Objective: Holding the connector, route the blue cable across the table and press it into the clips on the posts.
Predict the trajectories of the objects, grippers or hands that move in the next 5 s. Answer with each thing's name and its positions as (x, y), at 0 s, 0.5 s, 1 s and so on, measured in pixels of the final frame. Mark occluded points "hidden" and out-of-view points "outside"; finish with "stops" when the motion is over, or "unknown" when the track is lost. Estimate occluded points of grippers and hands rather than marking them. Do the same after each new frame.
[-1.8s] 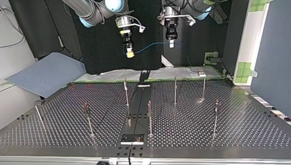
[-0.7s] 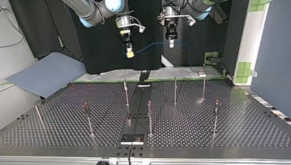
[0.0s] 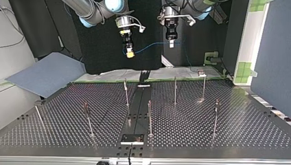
blue cable with connector: (170, 43) (170, 43) (170, 43) (170, 43) (170, 43) (170, 43) (171, 43) (171, 40) (172, 37) (172, 39) (174, 46)
robot's left gripper: (172, 47) (172, 47) (172, 47) (172, 47) (172, 47) (172, 47) (172, 47) (172, 41) (173, 39) (172, 37) (179, 49)
robot's right gripper: (131, 54) (131, 54) (131, 54) (131, 54) (131, 54) (131, 54) (133, 51) (133, 51) (133, 51) (130, 50) (133, 61)

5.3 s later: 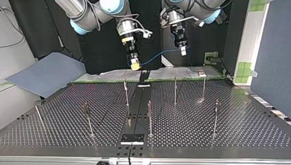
blue cable with connector: (175, 50) (182, 53) (189, 60) (196, 71) (198, 77) (201, 84) (204, 89) (207, 92) (212, 94) (210, 98) (209, 98)
robot's left gripper: (184, 55) (194, 59) (208, 67) (224, 78) (226, 87) (227, 95) (228, 101) (235, 107) (244, 113) (234, 119) (234, 116)
robot's right gripper: (137, 67) (149, 71) (159, 74) (163, 83) (164, 91) (166, 96) (168, 101) (173, 104) (174, 107) (171, 115) (170, 115)

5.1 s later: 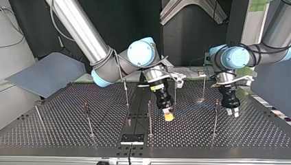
blue cable with connector: (209, 98) (209, 95) (208, 93) (207, 93) (207, 94) (207, 94) (206, 94) (206, 95) (206, 95) (206, 95) (205, 91)
robot's left gripper: (234, 116) (236, 110) (228, 96) (222, 88) (214, 85) (208, 93) (203, 99) (199, 105) (199, 107) (201, 106) (199, 96)
robot's right gripper: (170, 115) (170, 111) (170, 108) (169, 108) (168, 108) (168, 109) (165, 109) (165, 110) (165, 109) (165, 109) (164, 104)

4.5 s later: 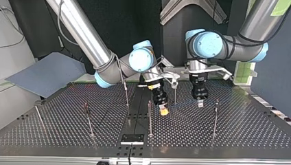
blue cable with connector: (206, 95) (205, 91) (204, 87) (203, 84) (202, 85) (200, 87) (199, 88) (198, 90) (196, 91) stops
robot's left gripper: (201, 106) (199, 96) (198, 84) (194, 78) (188, 75) (186, 77) (186, 84) (187, 88) (189, 93) (191, 90) (189, 84)
robot's right gripper: (165, 109) (164, 104) (161, 94) (159, 82) (159, 78) (154, 80) (153, 83) (150, 87) (146, 89) (144, 90) (141, 90)

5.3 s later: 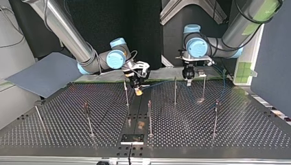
blue cable with connector: (193, 93) (192, 93) (191, 93) (191, 93) (191, 93) (190, 93) (190, 93) (190, 93) (189, 93) (188, 94) (184, 96)
robot's left gripper: (188, 83) (184, 75) (174, 73) (161, 77) (162, 83) (161, 88) (160, 88) (160, 87) (163, 89) (165, 91) (168, 98)
robot's right gripper: (140, 90) (140, 90) (138, 91) (137, 91) (136, 92) (136, 92) (136, 92) (136, 92) (134, 95) (130, 98) (119, 103)

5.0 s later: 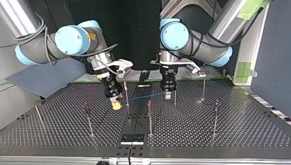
blue cable with connector: (184, 96) (182, 98) (181, 99) (180, 102) (179, 103) (179, 101) (177, 95) (175, 93) stops
robot's left gripper: (168, 98) (164, 105) (165, 109) (167, 118) (169, 122) (169, 117) (164, 100) (157, 94) (143, 93) (142, 101) (141, 104)
robot's right gripper: (119, 103) (116, 105) (119, 104) (111, 111) (107, 113) (107, 114) (106, 113) (103, 115) (101, 111) (101, 107) (99, 108)

